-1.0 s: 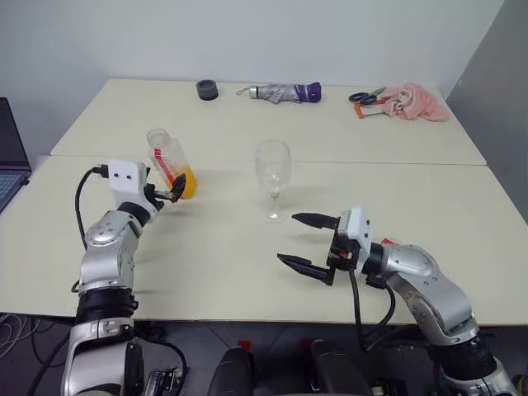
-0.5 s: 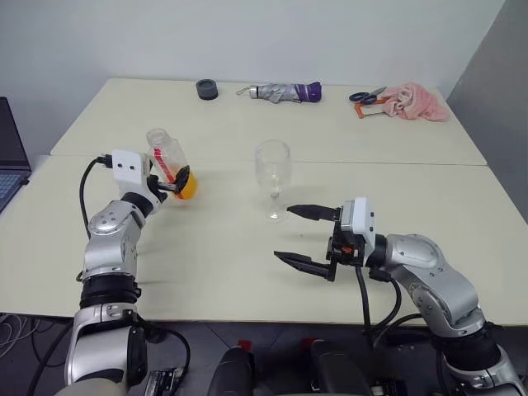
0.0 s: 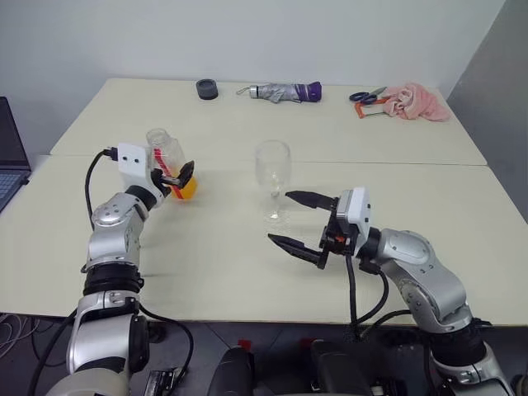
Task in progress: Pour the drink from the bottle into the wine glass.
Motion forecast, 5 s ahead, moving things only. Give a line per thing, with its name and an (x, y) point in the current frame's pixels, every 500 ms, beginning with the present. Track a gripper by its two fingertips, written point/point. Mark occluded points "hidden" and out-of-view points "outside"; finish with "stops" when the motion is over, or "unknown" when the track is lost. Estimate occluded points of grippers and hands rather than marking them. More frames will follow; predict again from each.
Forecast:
clear bottle of orange drink: (172, 164) (172, 164) (185, 151) (217, 115) (234, 110) (237, 108) (237, 99) (237, 89) (236, 84) stops
left gripper: (156, 154)/(193, 161) (156, 152)/(187, 157) (169, 138)/(198, 143) (205, 105)/(234, 116) (233, 92)/(251, 119) (251, 92)/(246, 120) (252, 84)/(246, 111) (254, 75)/(246, 103) (254, 70)/(245, 99) stops
right gripper: (267, 234)/(285, 194) (268, 233)/(286, 193) (276, 231)/(296, 192) (290, 205)/(316, 172) (281, 196)/(311, 165) (283, 196)/(313, 166) (283, 199)/(313, 169) (284, 202)/(313, 173) (282, 202)/(313, 174) (279, 204)/(310, 176) (276, 207)/(306, 178)

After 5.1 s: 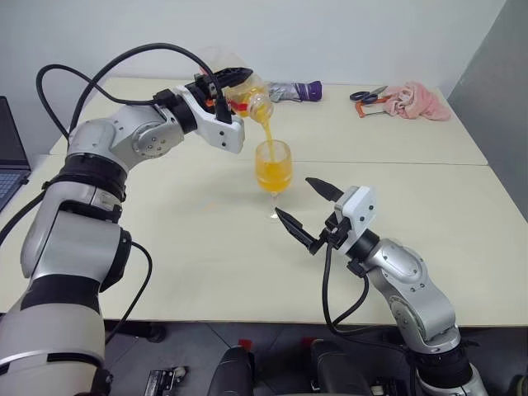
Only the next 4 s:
clear bottle of orange drink: (235, 82) (236, 81) (238, 85) (227, 101) (188, 139) (171, 177) (167, 179) stops
left gripper: (252, 71)/(244, 100) (254, 69)/(245, 98) (254, 71)/(246, 100) (227, 86)/(236, 106) (173, 128)/(202, 134) (155, 167)/(186, 172) (150, 173)/(188, 179) (149, 187)/(186, 192) (149, 224)/(185, 224)
right gripper: (275, 207)/(305, 178) (273, 208)/(304, 179) (272, 210)/(303, 181) (270, 218)/(298, 187) (262, 232)/(284, 197) (253, 236)/(272, 199) (250, 240)/(267, 201) (274, 252)/(291, 219) (318, 228)/(348, 213)

